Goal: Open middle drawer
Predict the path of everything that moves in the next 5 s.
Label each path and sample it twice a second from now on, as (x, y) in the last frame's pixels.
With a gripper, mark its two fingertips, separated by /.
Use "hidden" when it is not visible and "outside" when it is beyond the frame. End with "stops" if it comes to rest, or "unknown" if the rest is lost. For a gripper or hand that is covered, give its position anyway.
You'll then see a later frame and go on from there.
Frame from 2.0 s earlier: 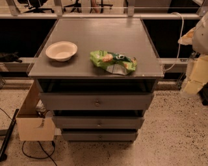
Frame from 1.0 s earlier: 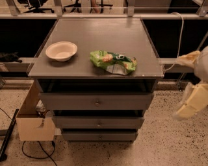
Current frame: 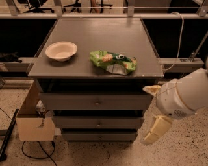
robot gripper: (143, 89)/(143, 142) (139, 96)/(138, 150) (136, 99)/(136, 153) (134, 100)/(134, 153) (135, 101)/(136, 147) (135, 102)/(137, 143) (133, 103)/(135, 144) (131, 104)/(131, 141) (131, 106)/(130, 142) (131, 108)/(131, 146) (131, 111)/(132, 149)

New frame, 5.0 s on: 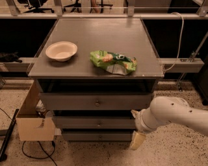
robot gripper: (131, 111)/(132, 149) (129, 116)/(130, 153) (126, 120)/(128, 157) (125, 123)/(128, 159) (126, 121)/(129, 156) (125, 113)/(127, 146) (125, 111)/(127, 142) (124, 111)/(126, 141) (123, 111)/(123, 139) (122, 111)/(121, 137) (122, 111)/(121, 137)

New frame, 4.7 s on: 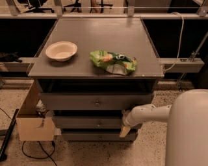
robot gripper: (122, 111)/(121, 137) (121, 111)/(121, 137) (120, 112)/(120, 133) (120, 114)/(119, 128) (119, 115)/(119, 125) (120, 116)/(119, 127) (120, 118)/(119, 129) (120, 119)/(120, 130) (120, 120)/(120, 130) (121, 116)/(122, 139) (121, 117)/(122, 138)

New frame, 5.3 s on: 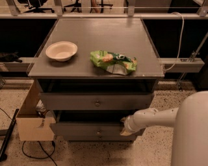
gray drawer with knob: (98, 124) (98, 125) (98, 126) (98, 127) (98, 127) (98, 127) (98, 128) (98, 128) (98, 128) (97, 130) (97, 133)
robot gripper: (121, 120)/(121, 134) (121, 122)/(121, 133) (121, 124)/(121, 135) (122, 125)/(121, 136) (122, 126)/(122, 137) (122, 126)/(122, 140) (123, 124)/(124, 148) (124, 121)/(125, 149) (123, 127)/(123, 144) (123, 133)/(123, 147) (124, 138)/(124, 150)

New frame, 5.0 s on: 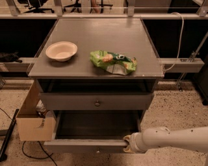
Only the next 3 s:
gray drawer with knob: (97, 133) (97, 133) (97, 133) (97, 134) (97, 134) (97, 135) (97, 137)
robot gripper: (124, 138)/(124, 150) (124, 137)/(125, 155) (125, 137)/(127, 161) (125, 137)/(128, 164) (126, 139)/(127, 160) (126, 142)/(126, 156) (126, 145)/(126, 158)

